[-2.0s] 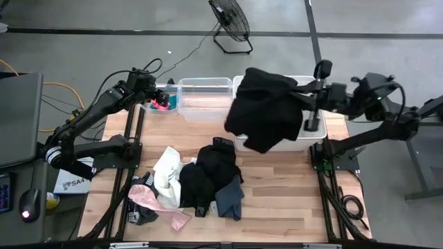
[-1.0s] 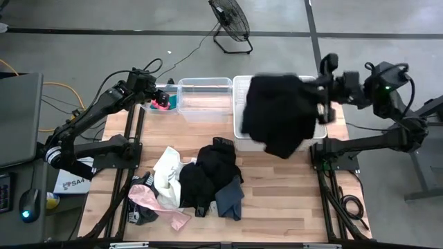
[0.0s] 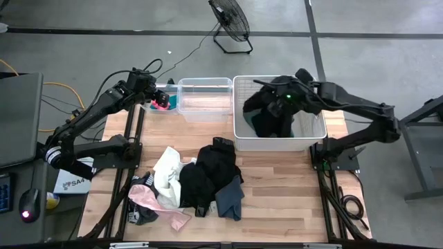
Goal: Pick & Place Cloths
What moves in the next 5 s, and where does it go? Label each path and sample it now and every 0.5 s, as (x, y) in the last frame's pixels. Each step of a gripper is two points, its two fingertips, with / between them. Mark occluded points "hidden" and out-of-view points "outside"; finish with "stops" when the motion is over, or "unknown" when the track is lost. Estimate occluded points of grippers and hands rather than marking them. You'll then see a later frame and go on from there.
black garment: (272, 113) (276, 113) (278, 112) (278, 111) (279, 110) (279, 109) (279, 105) (279, 100) stops
white plastic basket: (278, 113) (278, 113) (278, 113) (278, 113) (278, 113) (278, 113) (278, 108) (278, 104) stops
robot's left gripper: (156, 89)/(164, 92) (156, 89)/(164, 92) (157, 91)/(164, 94) (171, 101)/(175, 107) (173, 109)/(177, 116) stops
robot's right gripper: (276, 89)/(277, 89) (277, 93)/(278, 92) (276, 98)/(285, 88) (272, 127)/(277, 114) (261, 157)/(263, 143) (261, 173)/(264, 159) (260, 165)/(264, 153) (259, 159)/(264, 147) (258, 155)/(264, 144) (258, 154)/(264, 143) (260, 166)/(262, 154)

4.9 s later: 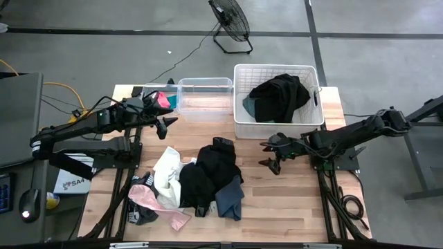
robot's left gripper: (173, 110)/(177, 117) (175, 115)/(178, 123) (178, 118)/(181, 125) (184, 127)/(186, 135) (189, 138)/(189, 147) (190, 141)/(190, 150) (194, 144)/(194, 153) stops
robot's right gripper: (259, 163)/(262, 152) (264, 172)/(264, 159) (264, 173)/(262, 158) (264, 173)/(262, 159) (265, 172)/(263, 157) (276, 161)/(274, 146) (276, 163)/(274, 150) (273, 165)/(272, 154) (258, 179)/(256, 164) (249, 187)/(246, 173) (241, 191)/(237, 177)

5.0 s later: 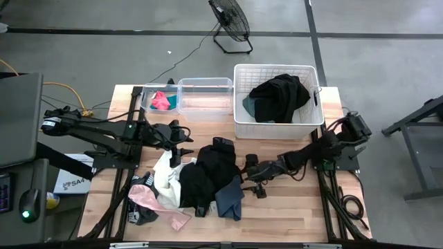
slate blue cloth: (230, 199) (229, 202) (229, 206) (229, 207) (229, 207) (229, 208) (229, 208) (230, 208) (232, 199) (234, 165) (220, 148)
robot's left gripper: (193, 141)/(194, 151) (193, 141)/(194, 151) (193, 141)/(194, 151) (193, 141)/(194, 151) (193, 141)/(194, 151) (193, 141)/(194, 151) (193, 141)/(194, 151) (193, 141)/(194, 151) (194, 141)/(195, 150) (200, 134)/(201, 144) (203, 123)/(205, 138)
robot's right gripper: (241, 191)/(237, 177) (240, 190)/(237, 182) (244, 194)/(241, 189) (243, 195)/(241, 188) (243, 197)/(240, 188) (243, 197)/(239, 189) (241, 197)/(237, 190) (243, 193)/(243, 193) (241, 183)/(241, 183) (238, 154)/(238, 154) (221, 139)/(221, 139)

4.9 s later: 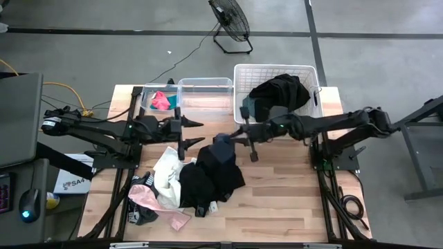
slate blue cloth: (222, 149) (210, 144) (208, 141) (206, 140) (206, 140) (186, 115) (167, 93) (160, 85) (161, 87) stops
robot's left gripper: (203, 124)/(205, 137) (204, 124)/(205, 144) (210, 129)/(210, 147) (211, 136)/(211, 140) (210, 136)/(210, 137) (192, 112)/(192, 112) (169, 88)/(169, 88) (161, 83)/(161, 84) (162, 83)/(162, 83) (164, 85)/(164, 85) (166, 87)/(166, 87)
robot's right gripper: (225, 141)/(225, 141) (210, 134)/(210, 134) (208, 127)/(208, 127) (208, 125)/(208, 125) (210, 129)/(209, 124) (224, 117)/(228, 99) (246, 121)/(250, 106) (259, 135)/(260, 121) (272, 142)/(269, 128) (270, 147)/(267, 133) (272, 154)/(270, 141)

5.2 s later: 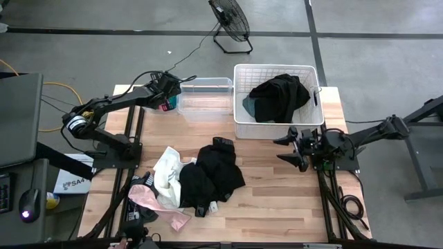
robot's left gripper: (167, 86)/(167, 87) (167, 87)/(167, 87) (167, 87)/(167, 87) (165, 87)/(165, 87) (164, 91)/(164, 91) (164, 94)/(165, 95) (161, 90)/(165, 94) (156, 82)/(165, 88) (160, 91)/(160, 91) (167, 97)/(167, 97) (160, 94)/(160, 94)

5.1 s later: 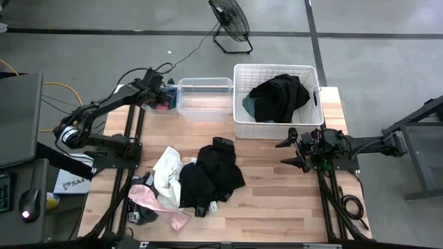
robot's left gripper: (159, 94)/(159, 94) (160, 98)/(160, 98) (157, 88)/(157, 88) (167, 94)/(167, 94) (179, 122)/(179, 122) (177, 142)/(177, 142) (173, 154)/(173, 154) (190, 152)/(191, 154) (215, 144)/(221, 152) (218, 138)/(225, 143) (210, 138)/(218, 142)

